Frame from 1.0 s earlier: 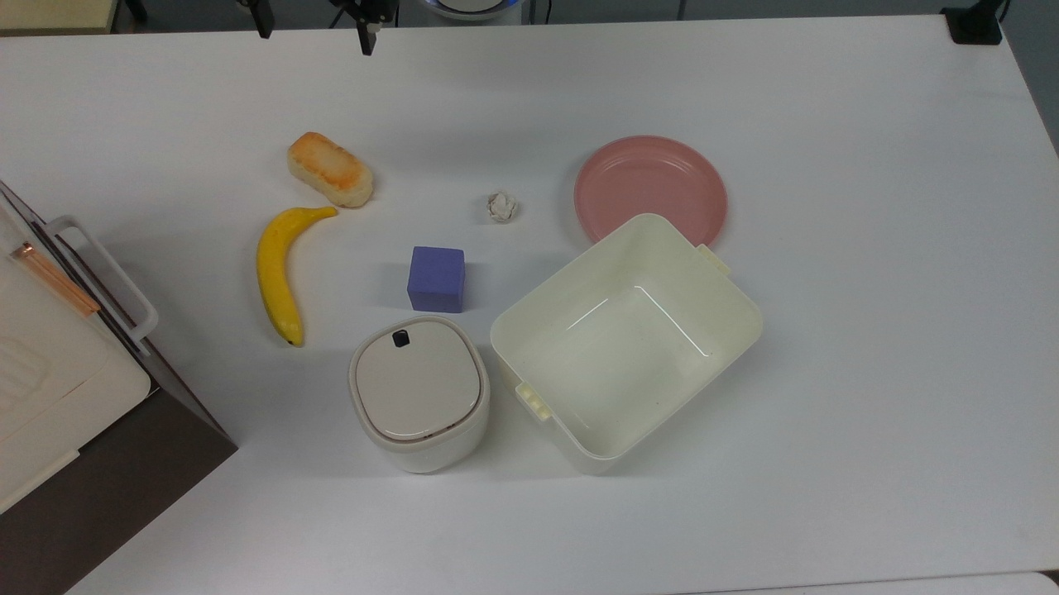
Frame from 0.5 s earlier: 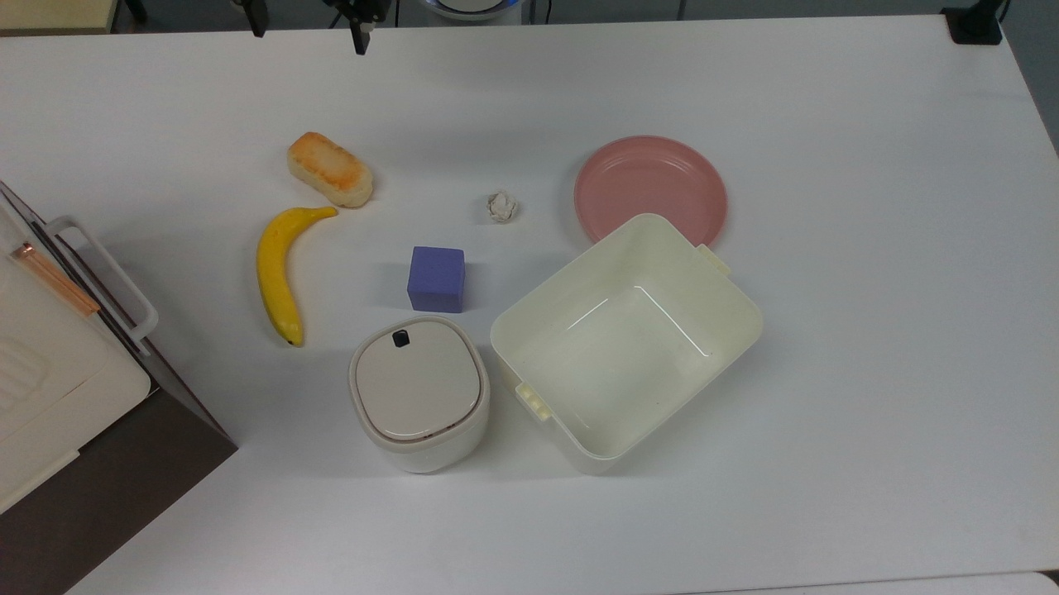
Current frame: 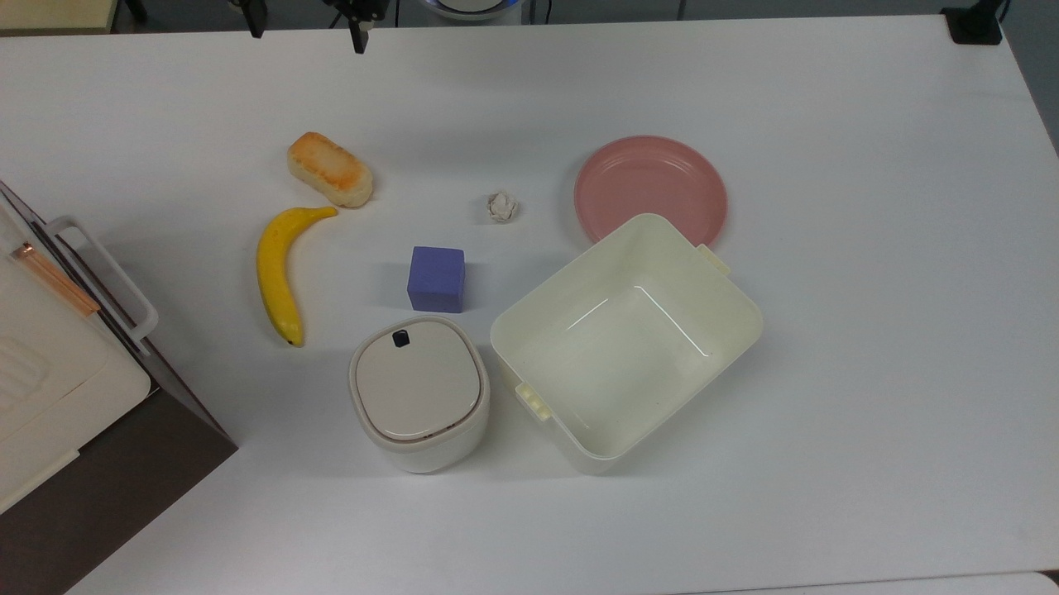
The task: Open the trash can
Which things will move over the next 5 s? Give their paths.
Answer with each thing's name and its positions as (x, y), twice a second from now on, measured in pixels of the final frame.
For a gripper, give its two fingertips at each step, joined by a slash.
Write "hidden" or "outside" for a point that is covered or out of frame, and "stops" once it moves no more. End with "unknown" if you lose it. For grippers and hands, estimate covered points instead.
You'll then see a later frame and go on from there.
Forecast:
gripper: (266, 35)/(359, 49) (264, 37)/(358, 48) (264, 37)/(358, 47) (255, 48)/(352, 58) (256, 53)/(350, 61) (265, 60)/(359, 67) (270, 63)/(360, 69) (337, 177)/(350, 180) (342, 257)/(343, 257) (356, 307)/(357, 308) (371, 333)/(372, 334)

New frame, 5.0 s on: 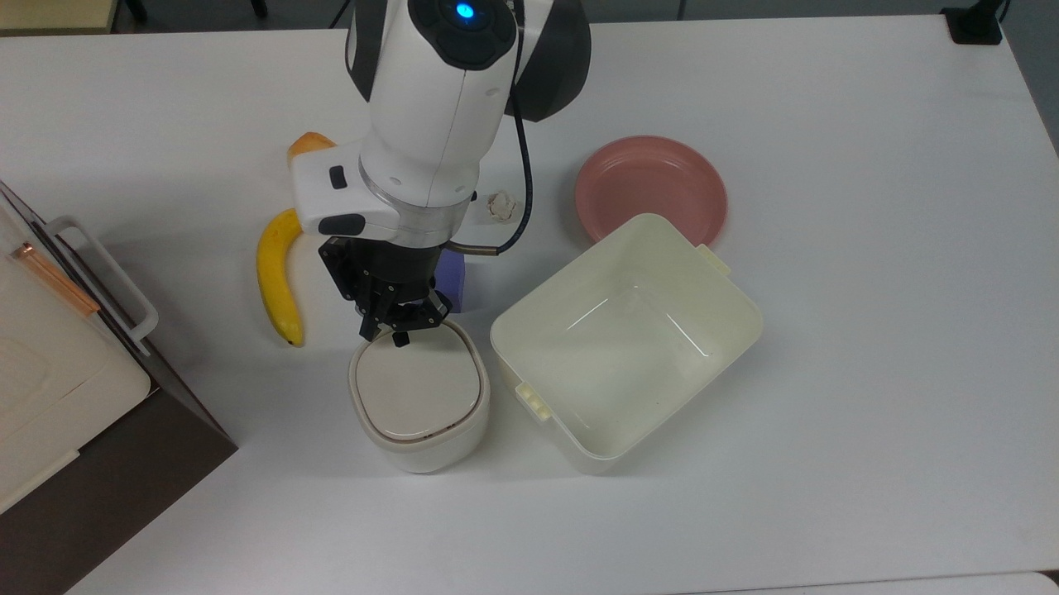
gripper: (371, 334)/(372, 334) (387, 341)/(387, 342) (398, 345)/(398, 345) (399, 345)/(399, 345) (399, 345)/(400, 345) (397, 345)/(398, 345) (352, 337)/(353, 338) (325, 323)/(326, 324) (324, 232)/(325, 232) (270, 106)/(271, 106) (248, 74)/(301, 72)

